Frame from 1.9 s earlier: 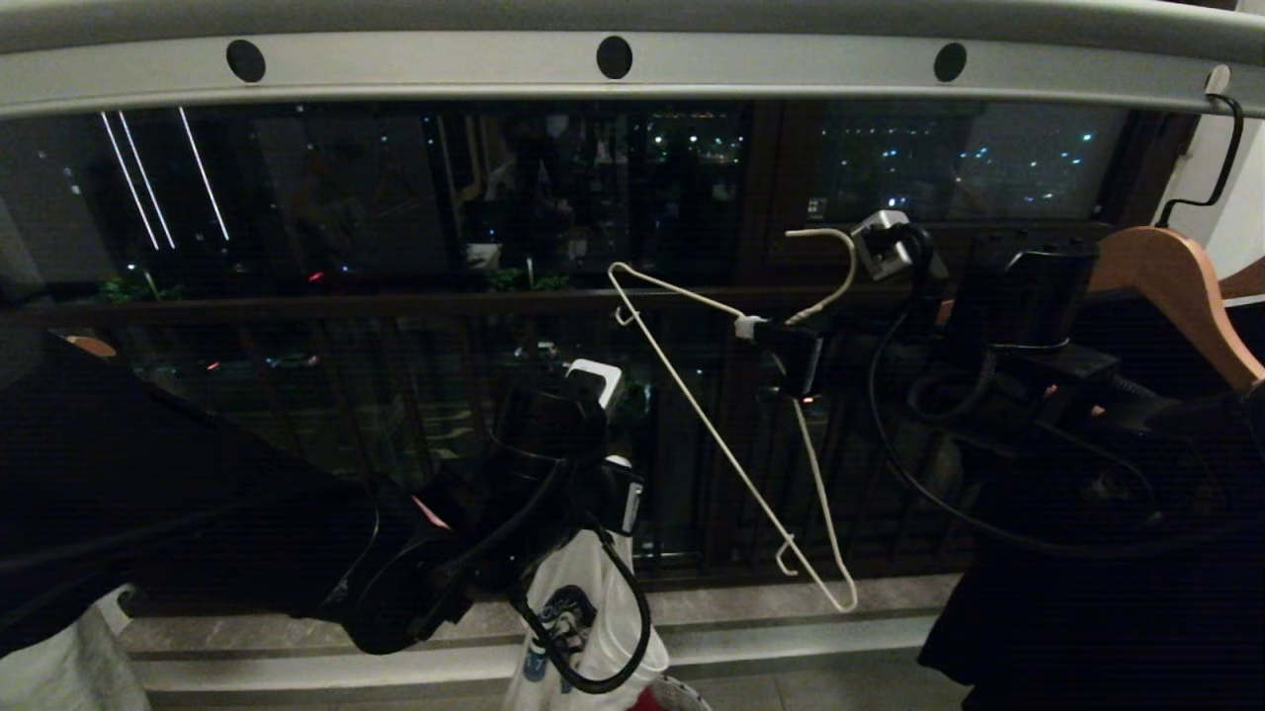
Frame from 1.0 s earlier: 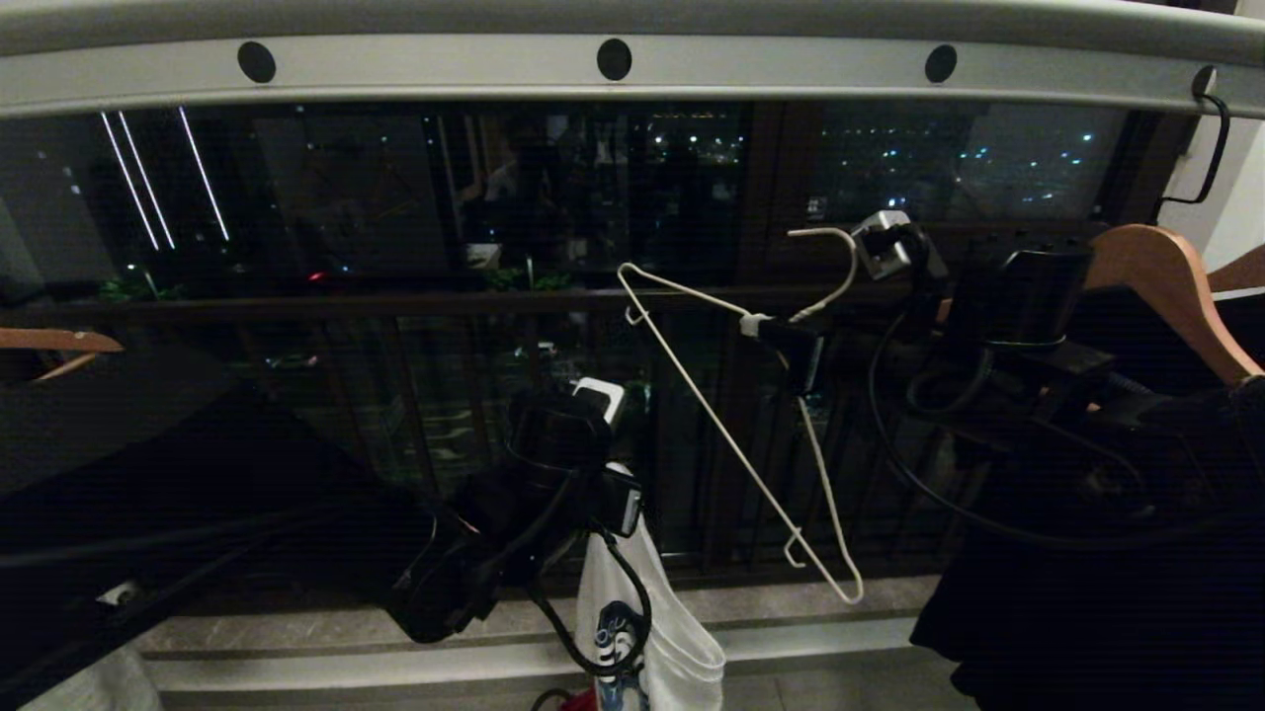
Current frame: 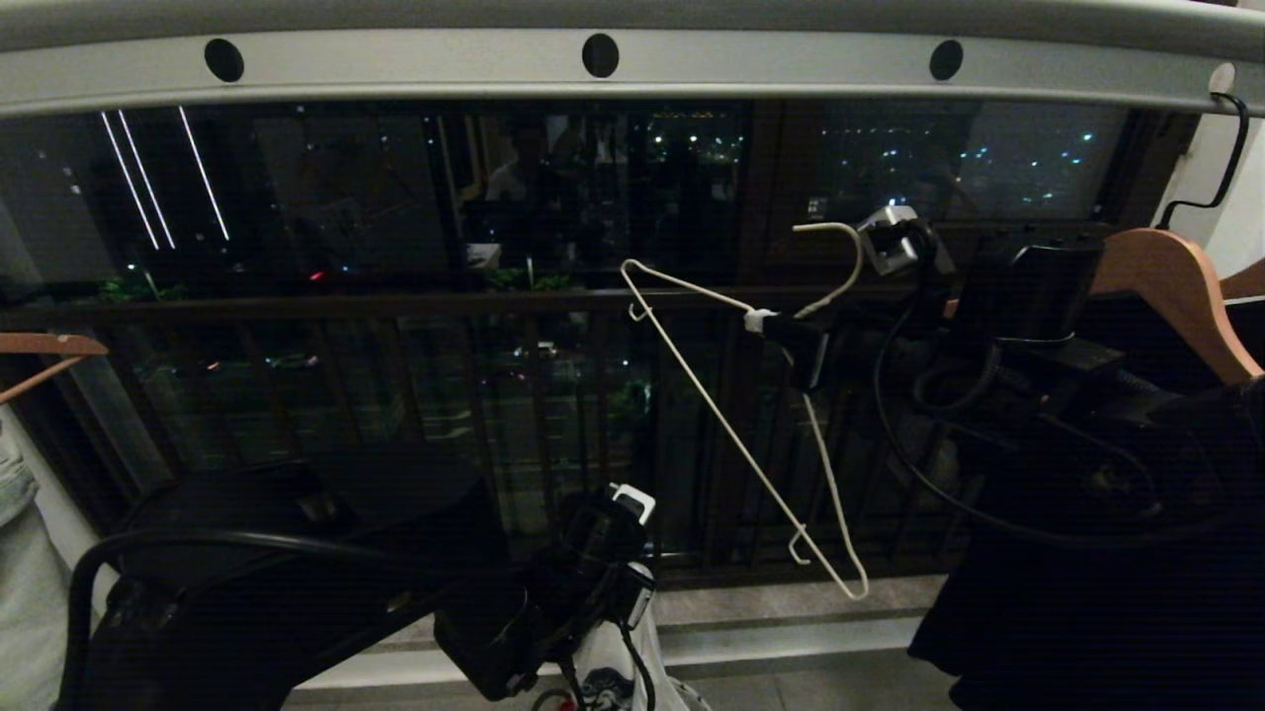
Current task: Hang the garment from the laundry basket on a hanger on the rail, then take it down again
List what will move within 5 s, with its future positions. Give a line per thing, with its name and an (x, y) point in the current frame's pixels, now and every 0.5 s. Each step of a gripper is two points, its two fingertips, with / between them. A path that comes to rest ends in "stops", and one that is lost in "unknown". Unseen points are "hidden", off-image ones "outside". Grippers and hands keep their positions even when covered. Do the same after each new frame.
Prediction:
white printed garment: (632, 666) (611, 662) (581, 699) stops
white wire hanger: (761, 393) (765, 387) (765, 387) (769, 397) (777, 434) (749, 470) (752, 428) (816, 392) (921, 354) (925, 305) (893, 293)
robot's left gripper: (616, 550)/(638, 563) (567, 552)/(612, 597) (556, 551)/(614, 597) (552, 546)/(590, 577) (534, 536)/(537, 539) (430, 444)/(434, 447) (279, 336)/(284, 340) (217, 248)/(223, 251) (212, 233)/(217, 235) (204, 227)/(209, 230) (177, 209)/(182, 211)
robot's right gripper: (755, 317)/(759, 316) (759, 311)/(763, 310) (759, 311)/(763, 310) (759, 315)/(763, 315) (751, 349)/(756, 347) (709, 381)/(716, 379) (681, 308)/(689, 306) (772, 294)/(780, 292) (909, 243)/(916, 242) (906, 198)/(913, 198) (873, 209)/(879, 208)

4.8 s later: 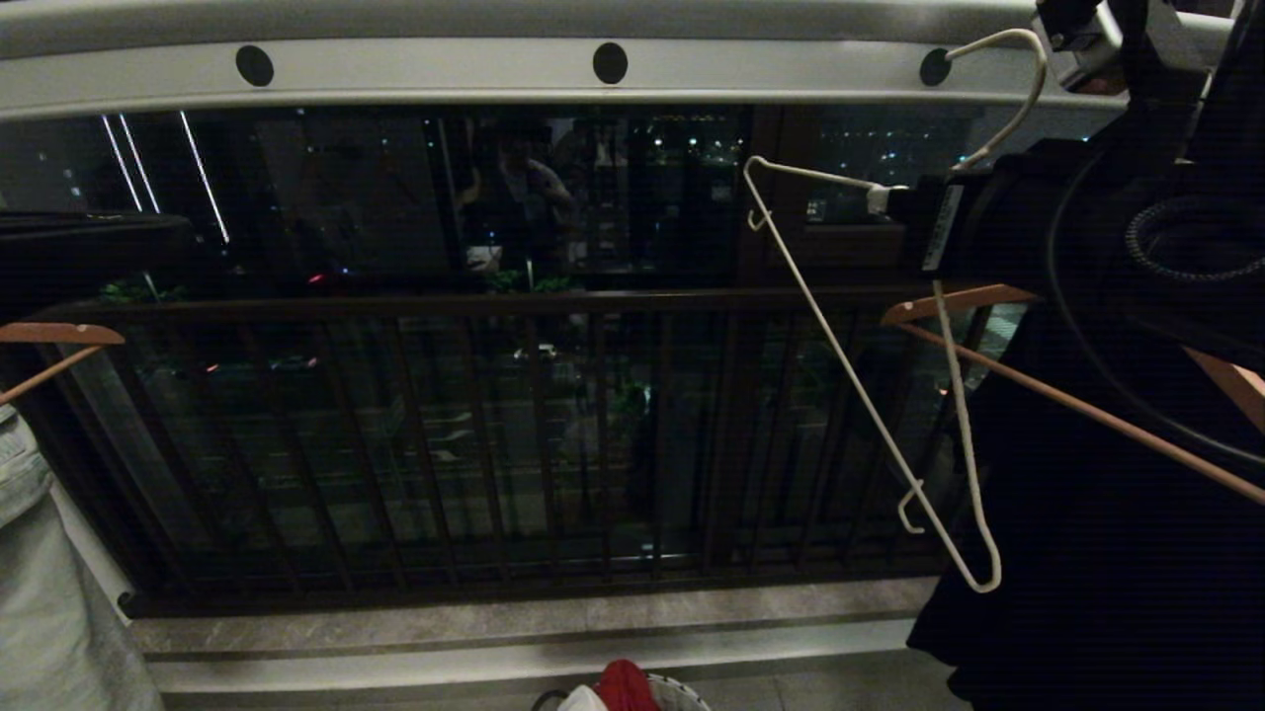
white wire hanger: (901, 290) (882, 296) (886, 309) (926, 332) (939, 339) (954, 340) (963, 346) (920, 342) (947, 346) (913, 331) (925, 333)
robot's left gripper: (190, 221)/(195, 223) (173, 206)/(178, 208) (174, 206)/(179, 208) (175, 207)/(180, 209) (204, 222)/(209, 224) (218, 253)/(223, 255) (129, 339)/(135, 341) outside outside outside outside
robot's right gripper: (881, 199)/(888, 198) (867, 206)/(873, 205) (841, 219)/(847, 218) (819, 223)/(880, 214) (892, 197)/(994, 182) (1123, 188)/(1178, 178) outside outside outside outside outside

